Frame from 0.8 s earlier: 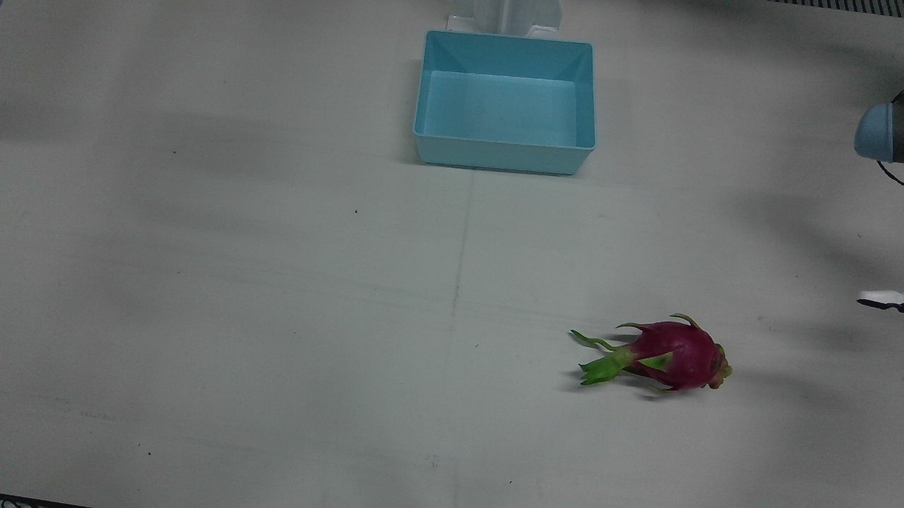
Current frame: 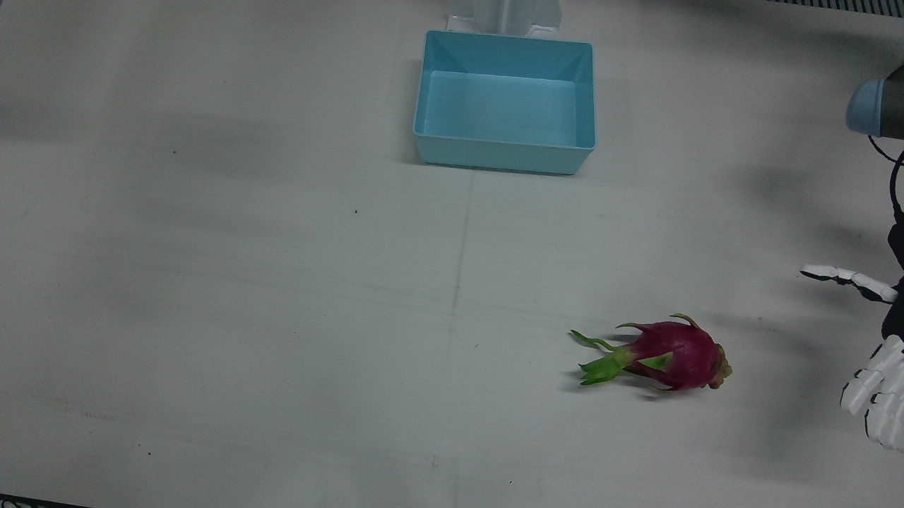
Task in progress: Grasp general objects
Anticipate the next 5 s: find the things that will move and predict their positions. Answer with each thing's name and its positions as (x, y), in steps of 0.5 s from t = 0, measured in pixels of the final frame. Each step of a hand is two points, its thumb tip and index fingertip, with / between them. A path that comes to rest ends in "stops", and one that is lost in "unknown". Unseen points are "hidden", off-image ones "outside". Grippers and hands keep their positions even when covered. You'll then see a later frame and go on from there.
dragon fruit: (665, 356) (665, 356) (664, 355) (659, 353) (655, 351) (647, 350) (637, 350) stops
five-fingered robot hand: (801, 271)/(846, 409) (719, 274)/(738, 395) (663, 275)/(662, 384) (648, 276)/(641, 376) (634, 276)/(620, 369) (620, 275)/(601, 367) (607, 273)/(584, 369) (610, 284)/(583, 376) (614, 297)/(585, 383) (612, 295)/(598, 378) (610, 291)/(613, 371)

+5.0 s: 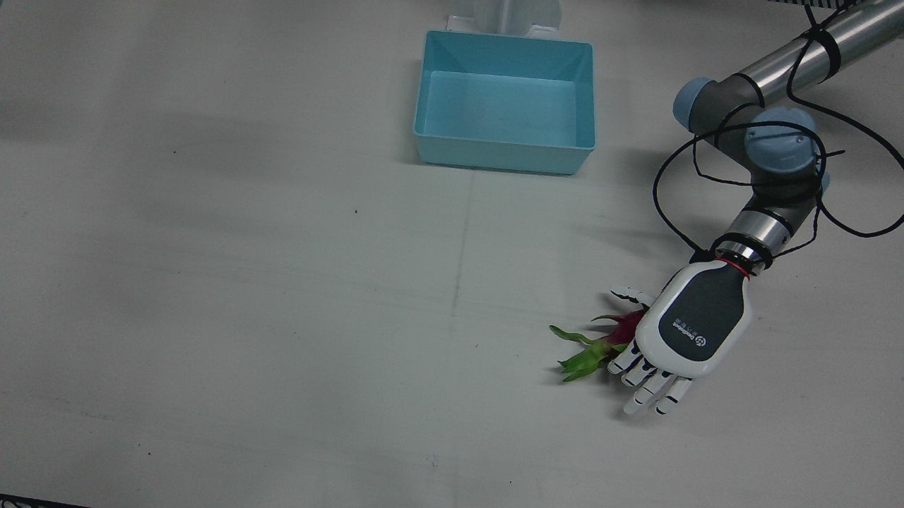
dragon fruit: (638, 346) (623, 329) (608, 312) (593, 276) (578, 223) (563, 170) (546, 122) (528, 78) (510, 35) (516, 22) (526, 14)
five-fingered robot hand: (610, 291)/(613, 371) (597, 295)/(603, 360) (584, 299)/(592, 348) (571, 272)/(576, 311) (559, 221)/(555, 255) (547, 170)/(534, 198) (531, 121)/(514, 146) (510, 76)/(495, 101) (489, 31)/(476, 55) (508, 16)/(481, 40) (534, 6)/(490, 31)

